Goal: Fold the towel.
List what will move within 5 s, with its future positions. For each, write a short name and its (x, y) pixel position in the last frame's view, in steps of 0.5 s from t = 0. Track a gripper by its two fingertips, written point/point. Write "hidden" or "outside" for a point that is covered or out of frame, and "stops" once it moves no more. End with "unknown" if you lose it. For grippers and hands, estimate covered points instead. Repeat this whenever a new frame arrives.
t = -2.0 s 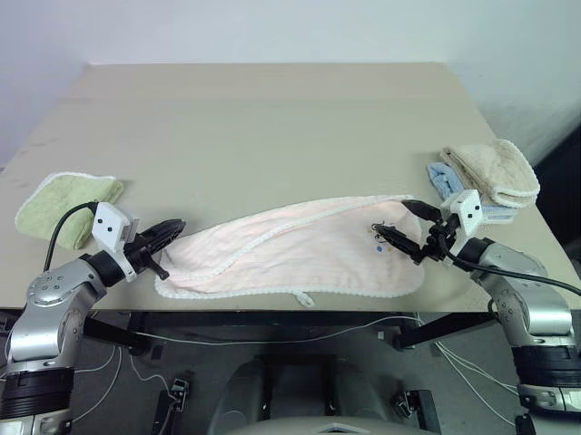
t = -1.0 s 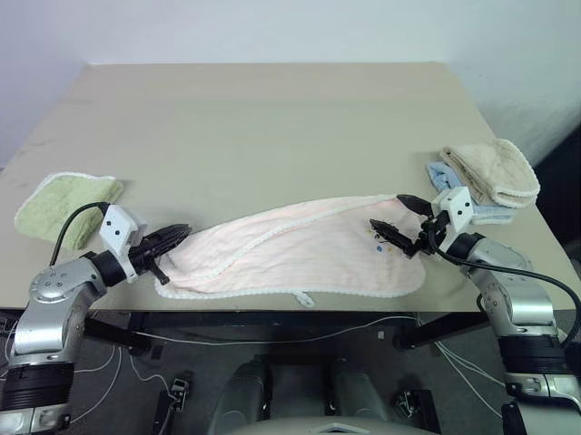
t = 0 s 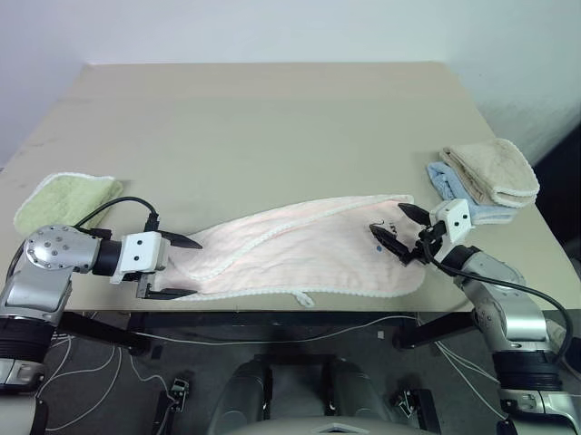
pink towel: (303, 251) (303, 251) (302, 251) (301, 251) (301, 251) (300, 249) (284, 214) (281, 132) (286, 211) (285, 227) (283, 220)
left gripper: (202, 247)/(198, 292) (206, 261)/(203, 283) (207, 263)/(207, 268) (199, 254)/(201, 261) (198, 262)/(200, 268) (195, 262)/(198, 268) (163, 168)/(166, 171) (132, 99)/(135, 103) (146, 225)/(149, 229) (147, 240)/(151, 244) (157, 211)/(161, 215)
right gripper: (398, 204)/(369, 226) (398, 203)/(369, 225) (399, 199)/(371, 222) (424, 174)/(399, 208) (413, 182)/(401, 203) (401, 188)/(400, 194) (415, 141)/(414, 146) (439, 94)/(437, 101) (435, 221)/(433, 227) (429, 227)/(427, 234) (411, 190)/(408, 197)

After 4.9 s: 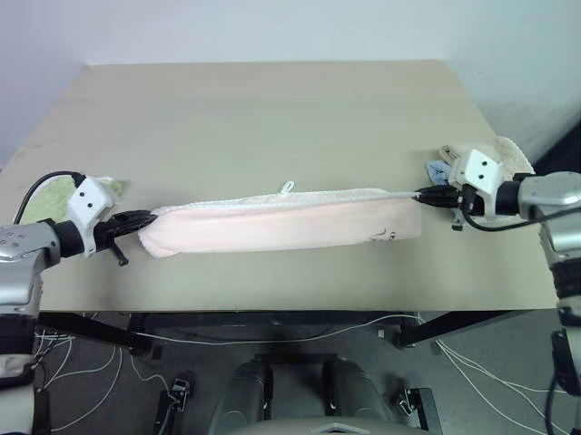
pink towel: (283, 221) (283, 218) (285, 217) (285, 217) (285, 217) (285, 217) (289, 215) (324, 215) (308, 218) (293, 219) (292, 221)
left gripper: (153, 212)/(158, 217) (165, 208)/(170, 211) (148, 193)/(175, 219) (121, 185)/(156, 206) (175, 206)/(200, 233) (202, 221)/(222, 253) (207, 225)/(227, 256) (212, 226)/(231, 256) (216, 226)/(236, 256) (218, 228)/(239, 258) (218, 232)/(240, 261)
right gripper: (415, 191)/(412, 198) (399, 188)/(396, 194) (416, 162)/(397, 198) (416, 195)/(393, 207) (395, 225)/(386, 220) (394, 230)/(386, 202) (398, 219)/(395, 208) (438, 208)/(437, 203) (377, 205)/(374, 206) (341, 214)/(331, 224) (340, 211)/(321, 231)

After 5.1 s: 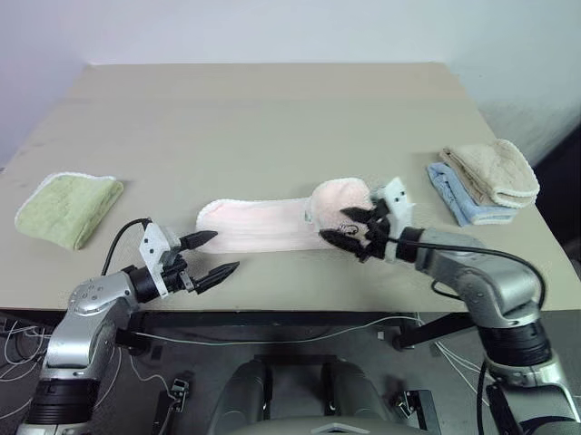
pink towel: (292, 221) (292, 221) (292, 223) (292, 223) (268, 218) (239, 211) (244, 212) (258, 215) (264, 217) stops
left gripper: (218, 233)/(240, 262) (221, 231)/(248, 239) (212, 255)/(239, 246) (214, 245)/(222, 227) (182, 223)/(187, 209) (142, 200)/(145, 192) (178, 166)/(181, 161) (260, 205)/(264, 209) (284, 209)/(308, 232) (227, 181)/(248, 189) (260, 215)/(266, 220)
right gripper: (340, 210)/(319, 232) (336, 194)/(332, 198) (329, 211)/(326, 215) (343, 180)/(340, 184) (349, 178)/(345, 182) (355, 176)/(352, 180) (361, 174)/(358, 178) (365, 175)/(362, 179) (367, 176)/(363, 179) (320, 174)/(316, 178) (289, 216)/(285, 219)

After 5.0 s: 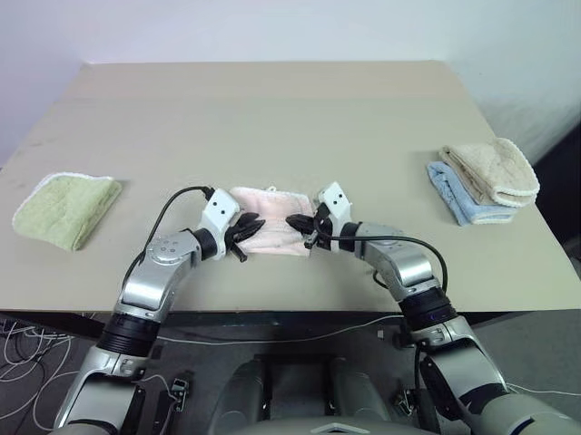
pink towel: (264, 221) (264, 220) (266, 220) (269, 219) (274, 220) (261, 208) (100, 101) (68, 153) (47, 191) (52, 198) (54, 203)
left gripper: (260, 215)/(266, 220) (204, 188)/(207, 186) (212, 209)/(217, 202) (240, 228)/(247, 217) (252, 235)/(255, 230) (234, 215)/(238, 210) (82, 105)/(83, 100) (47, 161)/(48, 156) (42, 214)/(45, 202) (123, 225)/(140, 216) (183, 216)/(214, 217)
right gripper: (289, 216)/(285, 219) (302, 201)/(299, 205) (313, 195)/(309, 198) (320, 191)/(317, 195) stops

